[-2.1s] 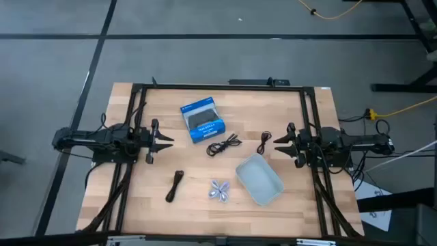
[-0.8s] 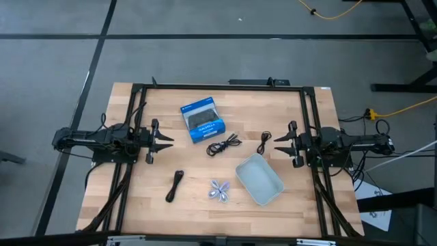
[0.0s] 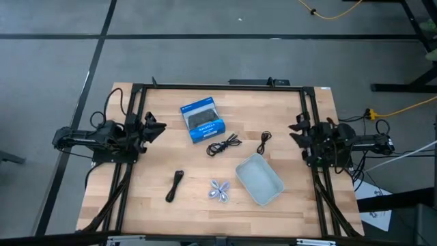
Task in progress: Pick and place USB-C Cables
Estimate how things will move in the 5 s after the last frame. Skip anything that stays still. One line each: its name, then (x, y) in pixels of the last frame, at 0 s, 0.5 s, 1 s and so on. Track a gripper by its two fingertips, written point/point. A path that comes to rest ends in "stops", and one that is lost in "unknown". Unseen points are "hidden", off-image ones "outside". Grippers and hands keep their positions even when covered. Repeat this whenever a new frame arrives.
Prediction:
robot's left gripper: (166, 125)/(165, 128) (166, 120)/(166, 123) (167, 120)/(167, 123) (173, 127)/(172, 130) (199, 122)/(201, 126) (189, 157)/(190, 160) (175, 173)/(178, 176) (174, 185)/(177, 188) (178, 188)/(181, 190) (175, 189)/(178, 191) (178, 182)/(178, 182)
robot's right gripper: (292, 133)/(291, 126) (288, 126)/(287, 120) (270, 123)/(270, 116) (256, 126)/(258, 120) (261, 123)/(263, 117) (262, 124)/(265, 119) stops

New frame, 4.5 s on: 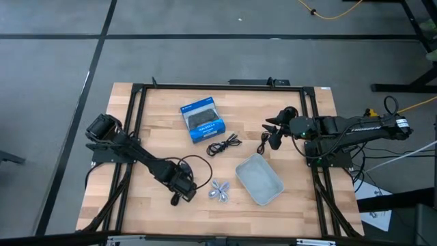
thick black bundled cable: (179, 190) (177, 186) (175, 183) (174, 180) (175, 180) (180, 181) (188, 178) (214, 177) (241, 176) (258, 177) (261, 181)
robot's left gripper: (175, 189)/(178, 191) (178, 182)/(178, 182) (180, 176)/(180, 176) (180, 176)/(181, 177) (172, 174)/(178, 179) (179, 179)/(185, 184) (201, 175)/(202, 176) (244, 161)/(244, 163) (263, 178)/(262, 180) (264, 174)/(262, 180) (241, 161)/(241, 168)
robot's right gripper: (263, 125)/(265, 121) (263, 125)/(265, 121) (263, 125)/(266, 121) (263, 126)/(266, 121) (264, 126)/(267, 122) (264, 126)/(267, 122) (264, 127)/(267, 122) (262, 113)/(265, 107) (277, 95)/(282, 90) (282, 92)/(288, 87) (282, 95)/(287, 91)

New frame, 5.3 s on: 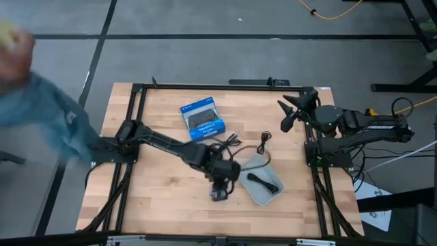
lavender bundled cable: (219, 190) (219, 190) (219, 190) (219, 190) (219, 190) (219, 190) (218, 189) (217, 187) (213, 182) (210, 180) hidden
robot's left gripper: (225, 181)/(225, 187) (227, 186)/(228, 193) (224, 183)/(226, 189) (218, 185)/(221, 190) (218, 185)/(221, 191) (223, 185)/(225, 191) (222, 186)/(225, 191) (223, 186)/(224, 189) (222, 188)/(222, 188) (217, 181)/(217, 181) (248, 166)/(248, 166)
robot's right gripper: (278, 101)/(283, 97) (275, 105)/(279, 100) (274, 109)/(278, 103) (274, 109)/(278, 104) (274, 109)/(278, 104) (274, 109)/(278, 104) (274, 110)/(278, 104) (274, 110)/(278, 105) (274, 110)/(278, 105) (274, 110)/(278, 105) (282, 100)/(288, 96)

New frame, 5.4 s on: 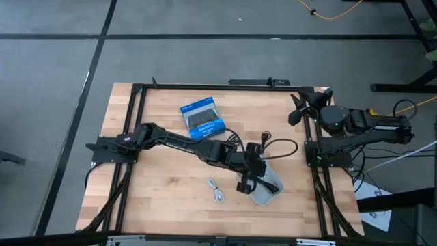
robot's left gripper: (263, 172)/(263, 172) (263, 179)/(263, 180) (264, 175)/(263, 179) (248, 155)/(247, 159) (207, 147)/(206, 151) (194, 151)/(194, 155) (202, 161)/(203, 165) (200, 161)/(200, 164) (202, 161)/(203, 164) stops
robot's right gripper: (291, 95)/(297, 91) (288, 101)/(293, 96) (289, 101)/(293, 97) (286, 106)/(291, 102) (275, 104)/(279, 100) (264, 124)/(268, 120) (265, 128)/(269, 125) (264, 137)/(267, 132) (266, 137)/(268, 133) (265, 137)/(268, 133) (257, 134)/(260, 130)

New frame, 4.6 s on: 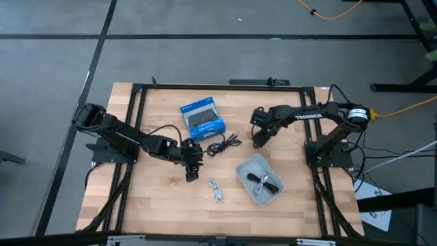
thin black bundled cable: (262, 139) (261, 139) (261, 139) (259, 139) (255, 132) (252, 143) (259, 170) (258, 174) (252, 170) stops
robot's left gripper: (203, 161)/(204, 165) (202, 164)/(203, 168) (202, 167)/(202, 171) (202, 167)/(202, 170) (202, 167)/(202, 170) (202, 165)/(203, 169) (202, 165)/(203, 168) (203, 165)/(204, 168) (203, 165)/(204, 169) (206, 166)/(207, 169) (216, 169)/(216, 173)
robot's right gripper: (263, 137)/(267, 134) (256, 130)/(260, 126) (265, 133)/(269, 129) (263, 130)/(263, 130) (261, 121)/(261, 121) (258, 127)/(258, 127) (263, 159)/(263, 159) (269, 164)/(270, 162) (269, 164)/(270, 162) (262, 146)/(263, 144) (266, 116)/(268, 115)

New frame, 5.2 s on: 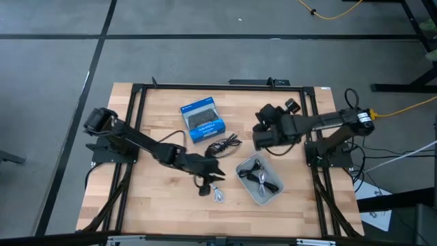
white bundled cable: (216, 191) (216, 191) (216, 191) (216, 191) hidden hidden hidden hidden hidden (260, 180) (262, 186)
robot's left gripper: (225, 175)/(225, 179) (222, 180)/(221, 183) (219, 184)/(218, 187) (219, 186)/(217, 189) (220, 183)/(218, 186) (215, 187)/(213, 190) (216, 185)/(214, 188) (215, 184)/(215, 185) (251, 172)/(251, 173) (259, 176)/(258, 177) (260, 165)/(258, 170)
robot's right gripper: (270, 109)/(271, 108) (286, 93)/(288, 92) (287, 107)/(288, 106) (305, 106)/(307, 105) (302, 123)/(303, 122) (289, 136)/(289, 135) (289, 136)/(289, 135) (290, 137)/(290, 136) stops

